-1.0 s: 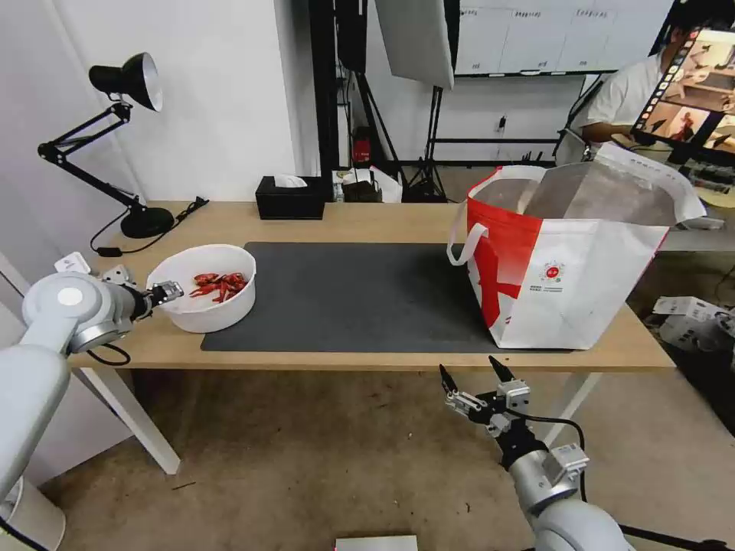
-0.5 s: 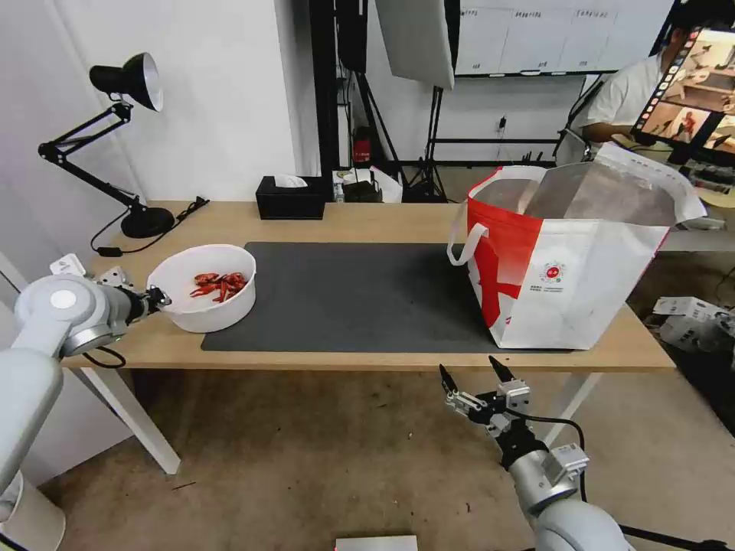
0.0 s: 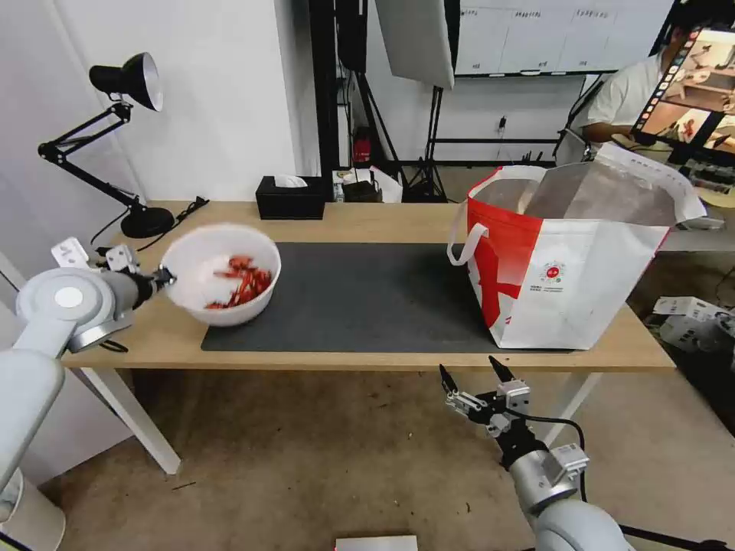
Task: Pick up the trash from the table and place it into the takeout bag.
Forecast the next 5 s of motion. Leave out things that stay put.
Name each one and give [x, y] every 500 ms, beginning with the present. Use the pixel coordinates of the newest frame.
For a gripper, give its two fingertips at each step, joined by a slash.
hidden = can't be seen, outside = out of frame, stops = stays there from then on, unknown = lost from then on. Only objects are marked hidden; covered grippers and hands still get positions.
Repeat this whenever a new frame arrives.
white plastic bowl with crayfish shells: [219, 274] [256, 227] [428, 121] [543, 129] [550, 139] [586, 176] [590, 214] hidden hidden hidden hidden
robot's left gripper: [173, 278]/[173, 277] [214, 217]/[214, 217] [304, 147]/[304, 147] [485, 107]/[486, 107] [505, 101]/[506, 101] [539, 141]/[539, 141] [538, 179]/[553, 184] [519, 172]/[565, 184] [432, 147]/[487, 160] [313, 209]/[368, 222] [239, 304]/[297, 309]

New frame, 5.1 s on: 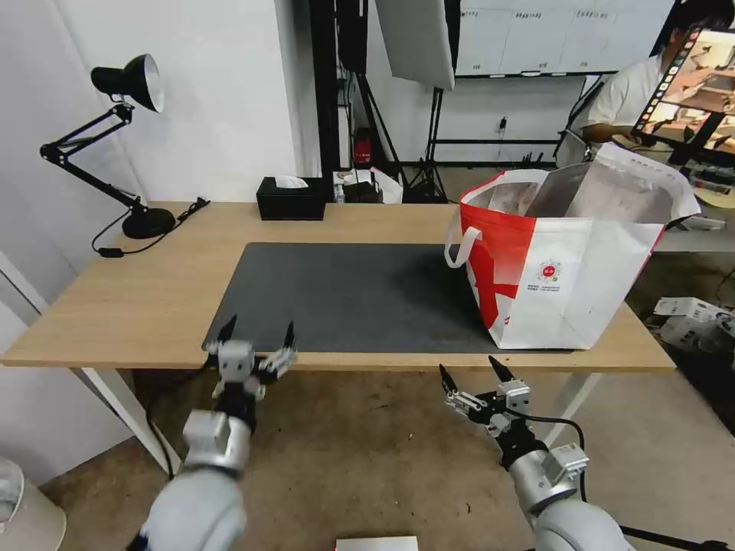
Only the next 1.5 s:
robot's left gripper: [234, 315]/[293, 319] [218, 361]/[277, 362] [227, 366]/[283, 366] [227, 366]/[284, 366]

